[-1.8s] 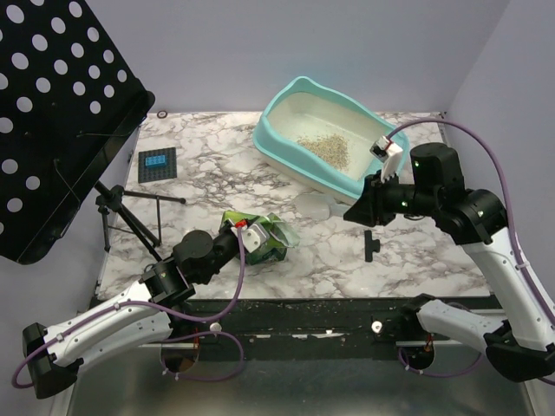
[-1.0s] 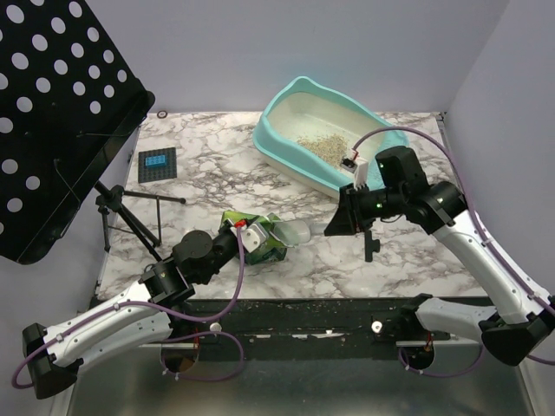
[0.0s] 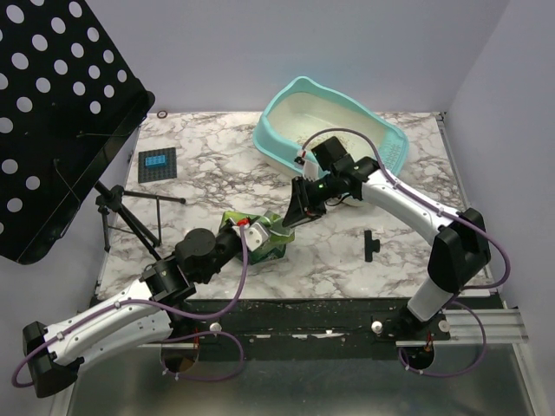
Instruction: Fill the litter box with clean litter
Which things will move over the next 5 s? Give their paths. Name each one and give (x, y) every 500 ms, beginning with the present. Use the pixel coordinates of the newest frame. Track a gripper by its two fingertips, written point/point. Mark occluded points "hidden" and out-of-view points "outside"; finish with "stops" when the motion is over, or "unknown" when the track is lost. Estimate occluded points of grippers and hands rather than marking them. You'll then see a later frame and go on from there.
clear plastic scoop: (275, 232) (268, 231) (268, 230) (277, 229) (285, 228) (296, 230) (303, 236) (308, 239) (312, 212) (313, 142) (318, 110)
robot's right gripper: (285, 224)/(290, 225) (274, 229)/(276, 230) (274, 227)/(275, 228) (283, 227)/(283, 229) (306, 231)/(305, 233) (323, 237)/(322, 238) (332, 252)/(331, 253) (337, 257)/(336, 258) (340, 229)/(339, 231) (335, 160)/(335, 164) (329, 115)/(332, 118)

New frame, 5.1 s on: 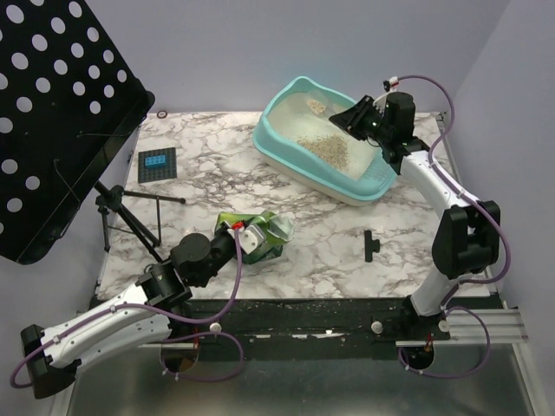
clear plastic scoop: (320, 109) (333, 119) (334, 123) (351, 123) (339, 142) (312, 190) (307, 206) (293, 193) (288, 188) stops
robot's right gripper: (331, 119)/(334, 122) (341, 126)/(347, 126) (339, 134)/(346, 131) (360, 129)/(367, 127) (346, 151)/(353, 149) (325, 203)/(330, 200) (319, 218)/(324, 216) (298, 201)/(303, 200) (296, 190)/(310, 187) (320, 215)/(337, 215) (340, 191)/(357, 196)

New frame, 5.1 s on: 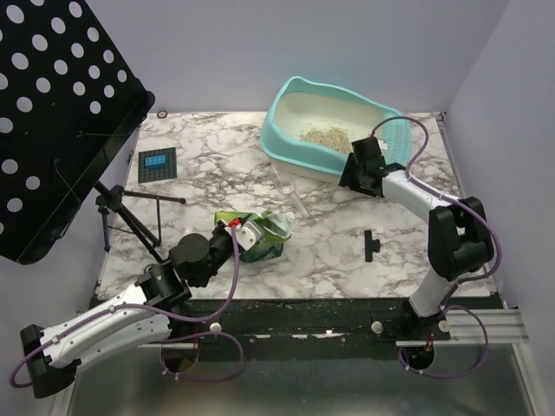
green litter bag: (254, 237) (256, 235) (256, 237) (255, 238) (254, 239) (257, 240) (264, 237) stops
robot's left gripper: (252, 215)/(252, 215) (255, 212)/(255, 212) (243, 212)/(243, 212) (240, 215)/(240, 215) (238, 216)/(238, 216) (238, 216)/(238, 216) (246, 213)/(246, 213) stops
robot's right gripper: (343, 183)/(360, 189) (324, 176)/(342, 174) (303, 209)/(314, 199) (280, 218)/(289, 207) (271, 234)/(279, 223) (281, 229)/(281, 229) (294, 211)/(294, 211) (297, 209)/(311, 197) (309, 251)/(321, 231) (293, 255)/(301, 230) (279, 249)/(286, 223)

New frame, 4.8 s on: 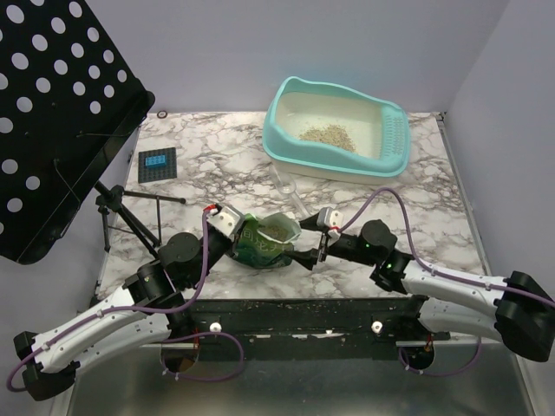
green litter bag: (264, 241) (262, 240) (270, 240) (281, 239) (295, 237) (297, 238) (297, 240) (297, 239) (292, 242) (285, 250) (281, 259)
robot's left gripper: (248, 216)/(248, 216) (248, 216)/(248, 216) (248, 216)/(248, 216) (268, 215)/(281, 234) (240, 213)/(260, 225) (257, 208)/(277, 226) (267, 196)/(280, 215) (282, 208)/(286, 220) (283, 219)/(283, 219) (266, 236)/(266, 236) (260, 254)/(260, 254)
robot's right gripper: (282, 251)/(290, 225) (275, 245)/(282, 220) (285, 232)/(285, 232) (318, 218)/(318, 218) (331, 229)/(331, 229) (331, 232)/(331, 232) (330, 236)/(330, 236) (331, 238)/(331, 238) (329, 237)/(329, 237) (318, 244)/(318, 244) (317, 259)/(317, 259)

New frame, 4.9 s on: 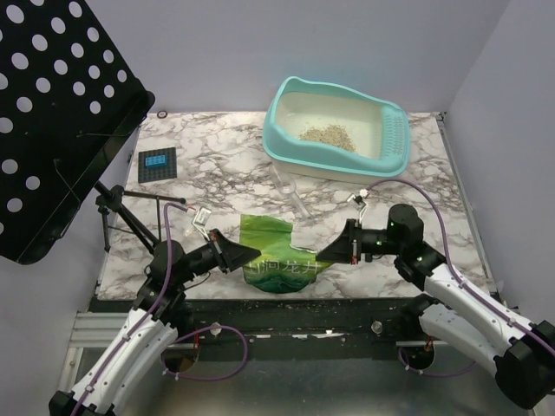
green litter bag: (281, 257) (282, 263) (281, 266) (278, 266) (274, 266) (273, 266) (274, 265) (283, 263) (292, 264) (297, 267) (300, 270)
robot's left gripper: (259, 250)/(259, 250) (259, 262)/(259, 262) (259, 268)/(259, 268) (254, 268)/(254, 268) (254, 267)/(254, 267) (254, 267)/(254, 267) (254, 267)/(254, 267) (246, 223)/(251, 225) (286, 240)/(291, 252) (305, 243)/(306, 264) (309, 256)/(308, 277)
robot's right gripper: (317, 256)/(317, 256) (315, 269)/(315, 269) (313, 244)/(317, 242) (293, 267)/(296, 253) (293, 284)/(294, 267) (289, 284)/(290, 267) (291, 278)/(291, 278) (300, 271)/(300, 271) (316, 272)/(316, 272) (319, 275)/(319, 275) (319, 275)/(319, 275)

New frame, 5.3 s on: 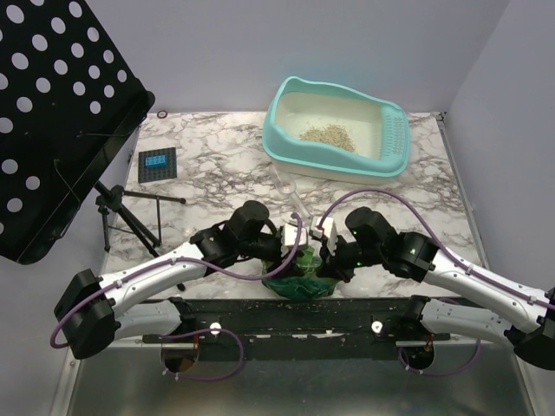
green litter bag: (300, 271) (303, 270) (287, 231) (284, 231) (281, 231) (281, 231) (285, 232) (289, 232) stops
robot's left gripper: (303, 255)/(304, 272) (305, 257)/(305, 257) (287, 224)/(287, 224) (282, 223)/(282, 223) (281, 223)/(281, 223) (279, 222)/(279, 222) (275, 220)/(279, 226) (281, 222)/(281, 222) stops
robot's right gripper: (317, 273)/(317, 273) (321, 261)/(321, 261) (311, 222)/(311, 222) (312, 216)/(319, 204) (307, 221)/(312, 204) (308, 219)/(308, 219) (315, 222)/(315, 222) (319, 220)/(319, 220) (333, 205)/(350, 197) (375, 224)/(390, 230) (374, 235)/(385, 241)

